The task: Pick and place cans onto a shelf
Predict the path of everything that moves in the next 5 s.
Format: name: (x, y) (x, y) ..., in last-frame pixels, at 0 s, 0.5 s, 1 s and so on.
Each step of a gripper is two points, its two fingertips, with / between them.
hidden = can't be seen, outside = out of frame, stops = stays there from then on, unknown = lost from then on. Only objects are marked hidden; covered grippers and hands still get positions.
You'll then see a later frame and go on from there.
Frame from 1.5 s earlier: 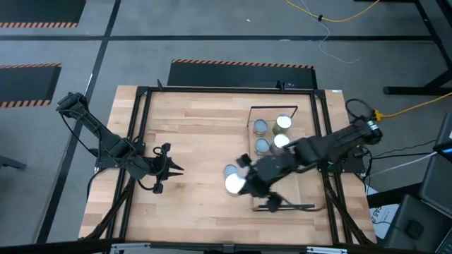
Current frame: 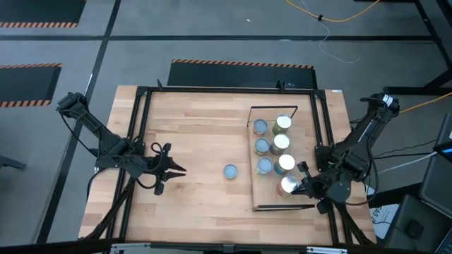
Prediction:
robot's left gripper: (187, 172)/(186, 175) (187, 169)/(187, 173) (187, 170)/(187, 173) (188, 170)/(188, 174) (197, 177)/(197, 180) (213, 176)/(213, 179) (239, 182)/(238, 186) (241, 185)/(241, 188) (234, 176)/(234, 179) stops
robot's right gripper: (292, 193)/(292, 193) (292, 195)/(292, 194) (294, 197)/(293, 196) (294, 199)/(292, 194) (296, 198)/(293, 193) (300, 197)/(297, 192) (295, 186)/(293, 180) stops

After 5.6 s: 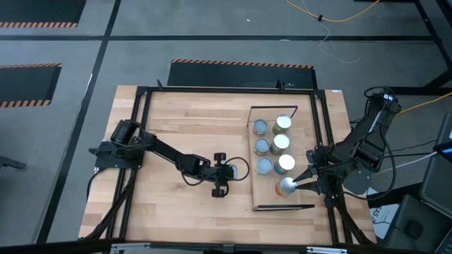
short can with blue-grey lid: (230, 171) (230, 171) (235, 181) (248, 183) (256, 183) (259, 185) stops
robot's left gripper: (232, 174)/(231, 179) (233, 177)/(232, 178) (237, 186)/(237, 187) (251, 193)/(251, 194) (256, 190)/(256, 190) (260, 191)/(260, 191) (261, 195)/(261, 195) (262, 194)/(262, 194) (261, 193)/(261, 195) (263, 191)/(262, 194) (260, 184)/(259, 187)

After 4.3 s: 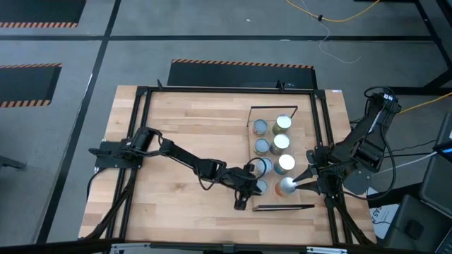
robot's left gripper: (262, 192)/(261, 195) (264, 187)/(264, 190) (248, 184)/(247, 187) (246, 185)/(246, 187) (258, 185)/(258, 186) (262, 181)/(262, 181) (253, 153)/(253, 153) (200, 127)/(200, 127) (190, 131)/(190, 131) (186, 126)/(186, 126) (184, 126)/(184, 126)
robot's right gripper: (295, 188)/(293, 182) (295, 188)/(293, 182) (295, 187)/(293, 182) (295, 187)/(293, 182) (295, 187)/(293, 182) (295, 188)/(293, 182) (296, 188)/(293, 182) (308, 173)/(305, 167) (313, 166)/(310, 160) (304, 174)/(302, 168) (294, 165)/(292, 159)

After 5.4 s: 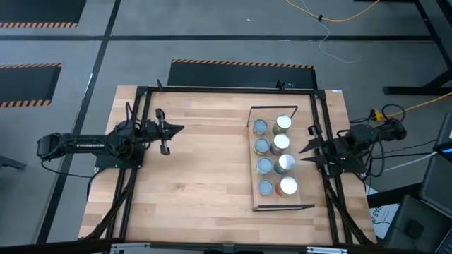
robot's left gripper: (184, 127)/(184, 127) (180, 125)/(180, 125) (176, 128)/(176, 128) (175, 132)/(175, 132) (178, 136)/(178, 136) stops
robot's right gripper: (300, 160)/(298, 154) (306, 158)/(304, 152) (302, 161)/(300, 155) (294, 166)/(292, 160) (291, 167)/(289, 162) stops

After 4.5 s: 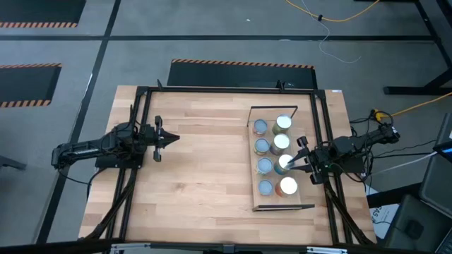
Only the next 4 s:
robot's right gripper: (290, 169)/(288, 163) (290, 169)/(288, 163) (290, 169)/(288, 163) (288, 166)/(287, 160) (286, 152)/(285, 147) stops

